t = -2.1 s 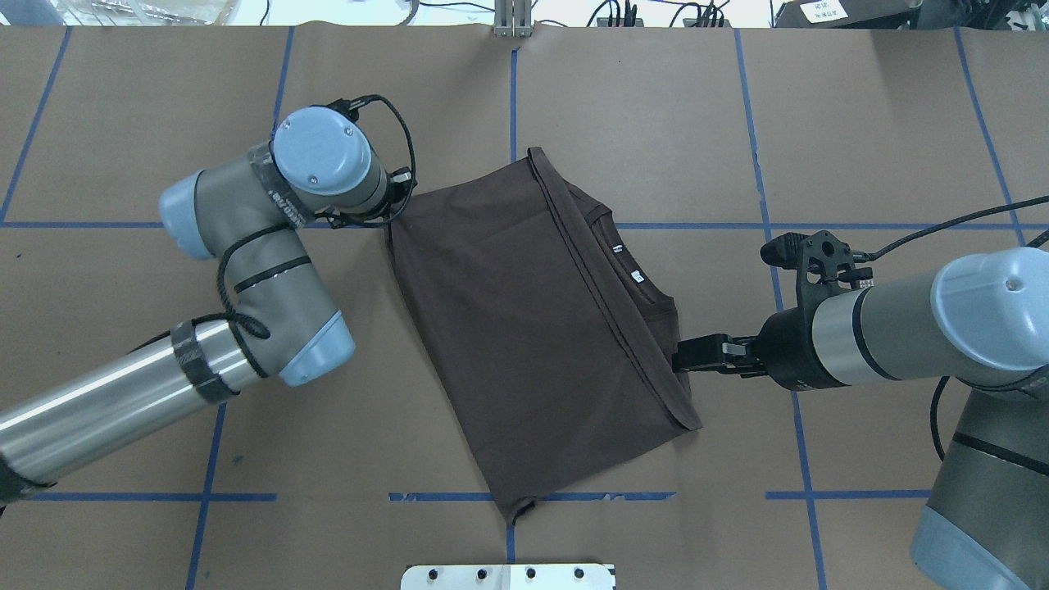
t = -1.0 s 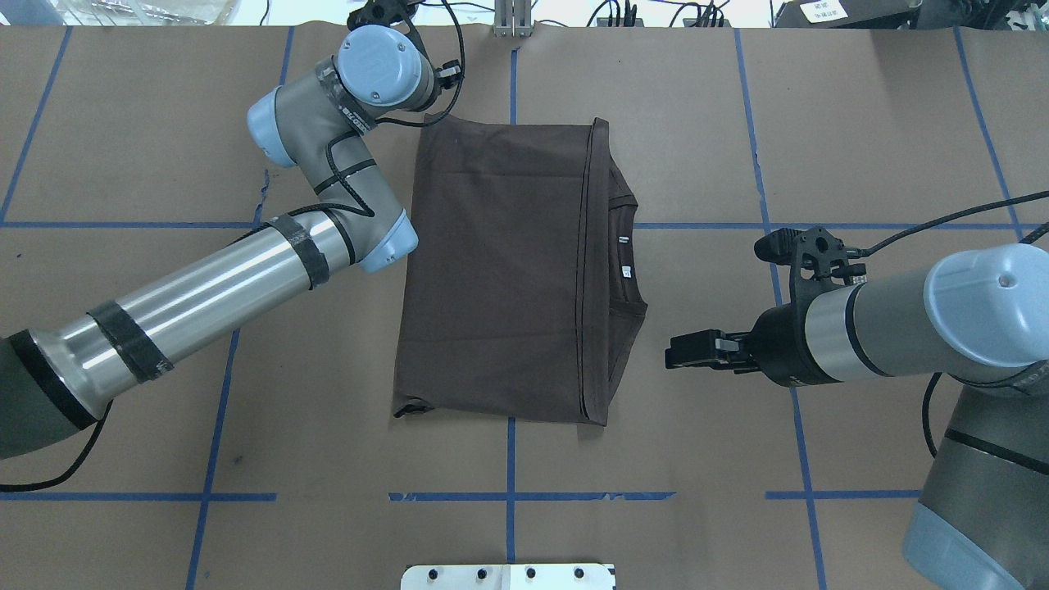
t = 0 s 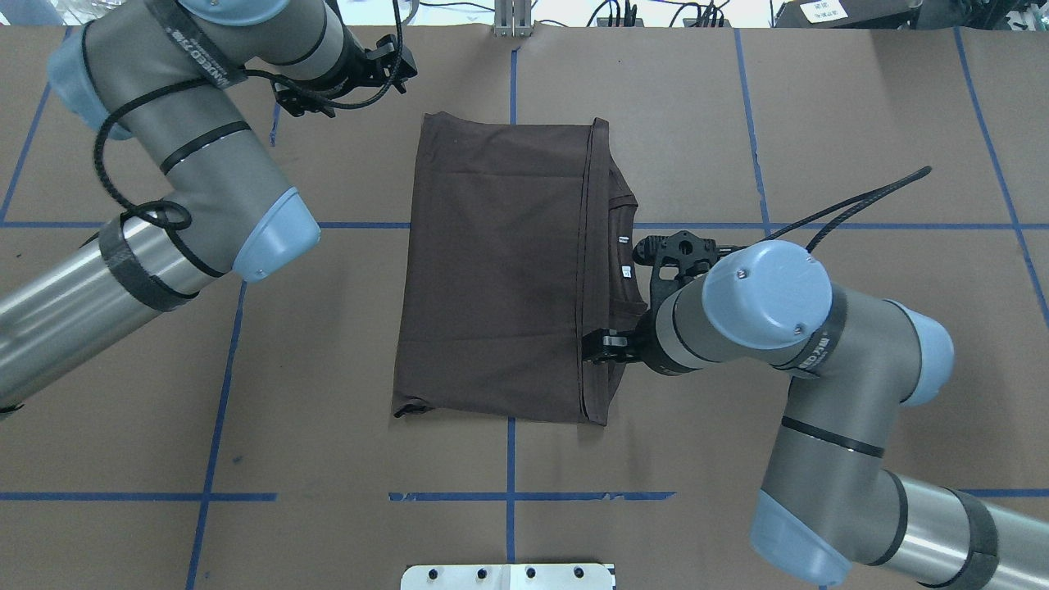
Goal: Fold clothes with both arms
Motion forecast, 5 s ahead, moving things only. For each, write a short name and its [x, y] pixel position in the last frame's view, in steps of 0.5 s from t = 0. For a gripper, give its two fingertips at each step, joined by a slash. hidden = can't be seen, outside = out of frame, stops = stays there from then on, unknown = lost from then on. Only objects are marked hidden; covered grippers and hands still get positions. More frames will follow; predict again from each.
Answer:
robot's left gripper: [334, 112]/[399, 90] [333, 141]/[401, 121] [317, 152]/[386, 131] [316, 154]/[384, 134] [315, 159]/[383, 138] [317, 162]/[385, 142] [321, 169]/[389, 149] [327, 177]/[394, 158] [328, 180]/[395, 161] [342, 274]/[403, 244] [387, 412]/[439, 371]
robot's right gripper: [598, 357]/[663, 358] [567, 372]/[631, 369] [558, 384]/[621, 379] [567, 391]/[629, 384] [579, 397]/[639, 389] [590, 398]/[651, 390] [604, 387]/[665, 377] [629, 372]/[690, 361] [661, 339]/[722, 325] [616, 315]/[682, 303] [595, 314]/[664, 306]

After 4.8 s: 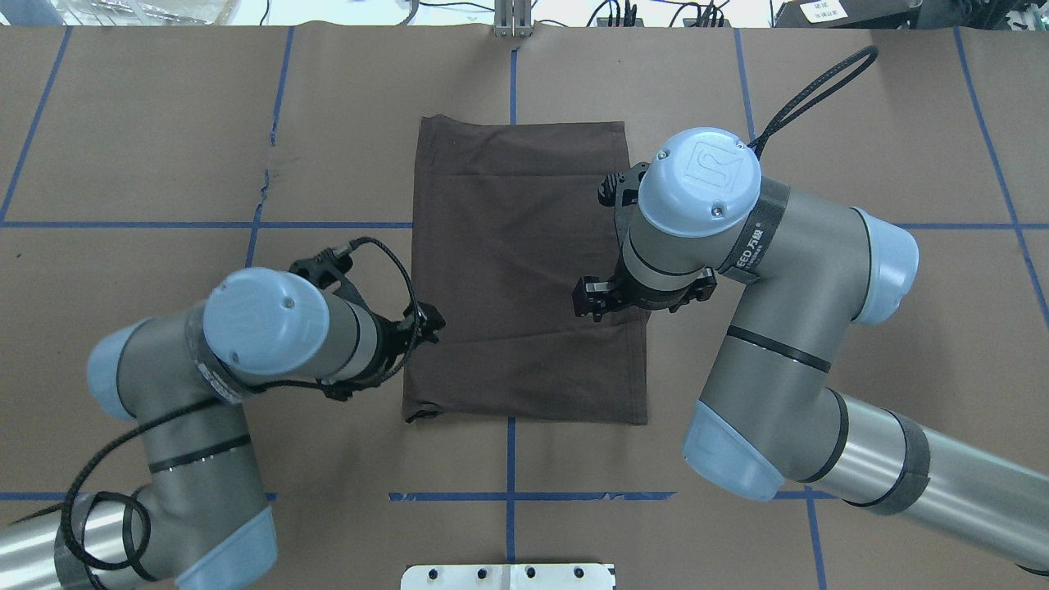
robot's left gripper: [376, 374]/[430, 336] [396, 440]/[443, 400] [392, 428]/[436, 390] [392, 423]/[433, 387] [401, 419]/[436, 388] [421, 405]/[424, 403] [414, 403]/[416, 402] [409, 395]/[411, 393] stops
robot's right gripper: [599, 315]/[667, 306] [589, 309]/[658, 302] [588, 304]/[658, 297] [589, 303]/[659, 296] [592, 300]/[662, 295] [593, 301]/[663, 295] [589, 309]/[659, 309] [562, 357]/[625, 385] [567, 382]/[621, 418] [559, 386]/[606, 431] [543, 388]/[585, 434]

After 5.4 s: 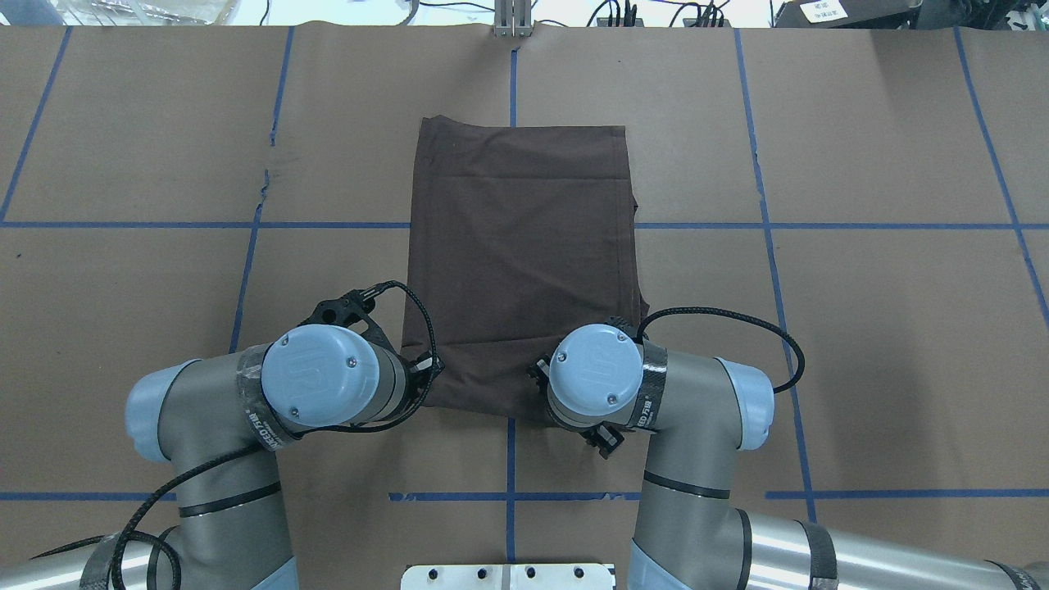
dark brown shirt: [523, 274] [523, 275] [524, 276] [524, 277] [524, 277] [524, 279] [515, 300] [504, 315] [501, 289] [494, 265] [486, 240]
robot's left gripper: [410, 392]/[412, 390] [410, 391]/[412, 390] [409, 390]/[411, 389] [410, 390]/[412, 389] [412, 390]/[414, 388] [411, 390]/[413, 389] [413, 440]/[416, 439] [408, 441]/[410, 439] [390, 323]/[392, 322] [402, 251]/[404, 249] [402, 164]/[404, 162]
robot's right gripper: [548, 390]/[590, 436] [553, 393]/[592, 436] [557, 402]/[585, 431] [555, 404]/[576, 428] [559, 412]/[560, 413] [559, 408]/[560, 409] [566, 431]/[567, 432] [557, 431]/[558, 432] [555, 333]/[556, 334] [531, 258]/[532, 258] [527, 188]/[528, 189]

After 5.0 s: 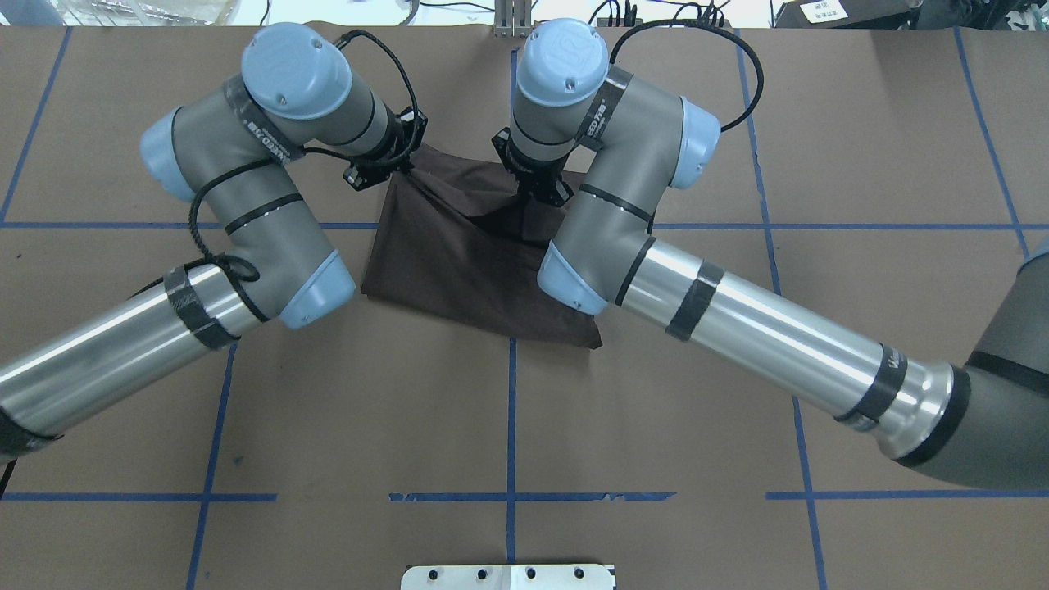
dark brown shirt: [487, 243] [486, 226] stops
robot's left gripper: [403, 169]/[405, 167] [368, 99]/[393, 72] [363, 93]/[404, 48] [369, 101]/[411, 57] [336, 105]/[380, 64] [254, 93]/[305, 55] [247, 88]/[300, 51] stops
robot's right gripper: [526, 193]/[527, 194] [550, 124]/[568, 139] [542, 109]/[587, 141] [533, 160]/[585, 179] [538, 181]/[592, 191] [538, 193]/[592, 201] [545, 202]/[599, 207] [571, 189]/[625, 188] [609, 152]/[666, 146] [570, 170]/[627, 170] [558, 199]/[612, 202]

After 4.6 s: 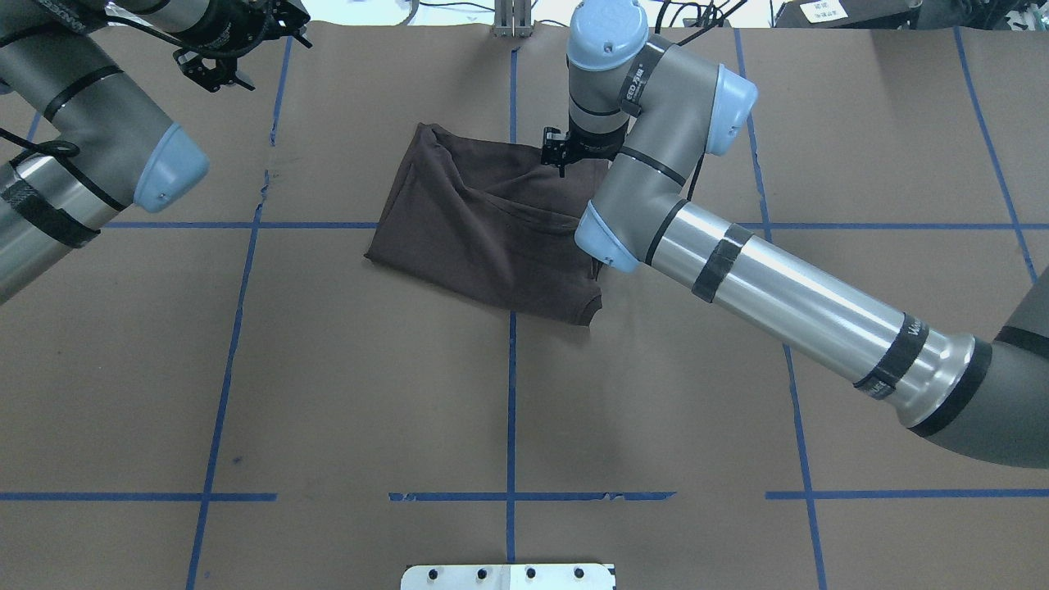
dark brown shirt: [490, 221] [490, 221] [490, 221] [490, 221] [490, 221] [494, 220] [505, 215] [516, 210] stops
robot's left gripper: [252, 83]/[305, 45] [253, 83]/[306, 45] [252, 84]/[305, 46] [252, 84]/[305, 46] [254, 85]/[306, 47] [255, 86]/[308, 47] [259, 83]/[312, 44] [256, 84]/[309, 46] [185, 76]/[245, 53] outside/[40, 75] outside
robot's right gripper: [567, 173]/[624, 174] [558, 203]/[611, 205] [562, 222]/[599, 223] [568, 230]/[591, 230] [582, 228]/[586, 228] [592, 212]/[593, 212] [616, 188]/[616, 188] [623, 169]/[644, 169] [721, 110]/[777, 110] [969, 119]/[1029, 109] outside

